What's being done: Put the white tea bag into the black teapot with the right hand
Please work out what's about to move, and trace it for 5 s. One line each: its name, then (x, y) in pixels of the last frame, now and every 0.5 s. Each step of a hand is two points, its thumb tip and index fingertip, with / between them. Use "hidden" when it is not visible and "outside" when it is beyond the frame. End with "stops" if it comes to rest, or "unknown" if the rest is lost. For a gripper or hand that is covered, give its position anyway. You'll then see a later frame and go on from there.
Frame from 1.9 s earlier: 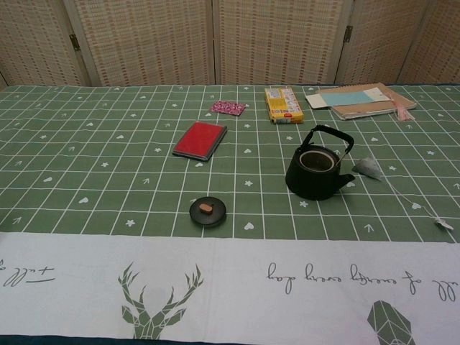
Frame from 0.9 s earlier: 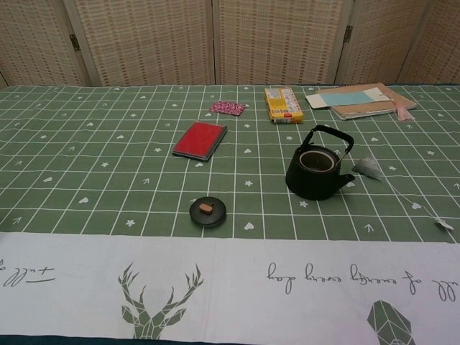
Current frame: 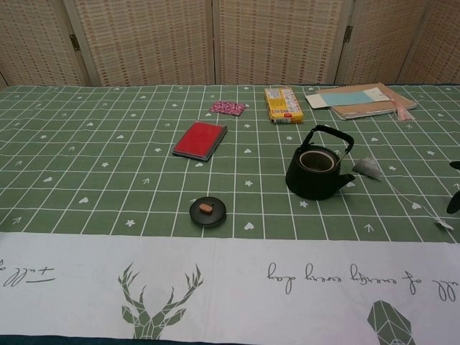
white tea bag: (368, 169) (368, 169) (368, 169) (368, 169) (368, 169) (368, 169) (368, 169) (368, 169) (382, 180) (369, 165) (340, 133)
right robot hand: (459, 237)/(450, 211) (459, 235)/(446, 209) (452, 236)/(437, 213) (439, 225)/(433, 214) (439, 225)/(432, 215) (442, 229)/(439, 221) (445, 224)/(444, 219) (446, 204)/(447, 199) (441, 144)/(441, 139) (419, 71)/(420, 65) (378, 52)/(378, 46)

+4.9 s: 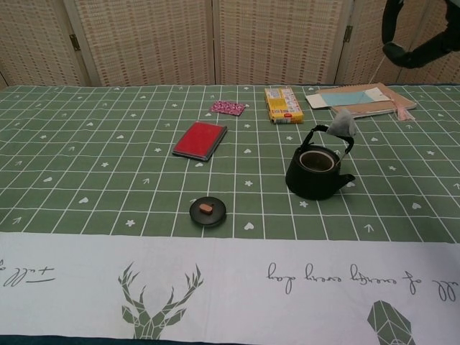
white tea bag: (342, 124) (331, 169) (324, 142) (320, 152) (319, 159) stops
right robot hand: (386, 48)/(387, 42) (345, 68)/(346, 63) (337, 52)/(338, 45) (325, 65)/(326, 58) (313, 102)/(313, 96) (295, 146)/(293, 139) (305, 175)/(301, 165) (328, 212)/(303, 176) (353, 234)/(308, 178) (381, 190)/(324, 140) (366, 164)/(329, 133)

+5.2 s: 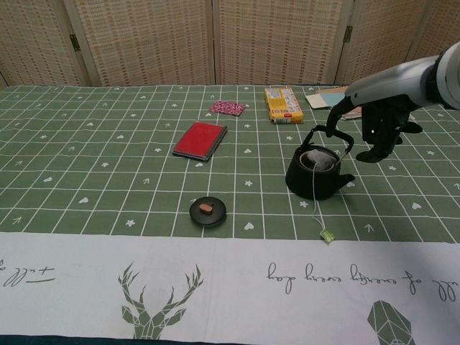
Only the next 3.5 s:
white tea bag: (319, 160) (319, 160) (318, 161) (312, 162) (313, 168) stops
right robot hand: (359, 157)/(329, 134) (358, 168)/(331, 149) (344, 176)/(323, 155) (335, 180)/(315, 159) (328, 187)/(311, 166) (335, 182)/(318, 166) (377, 138)/(331, 91) outside

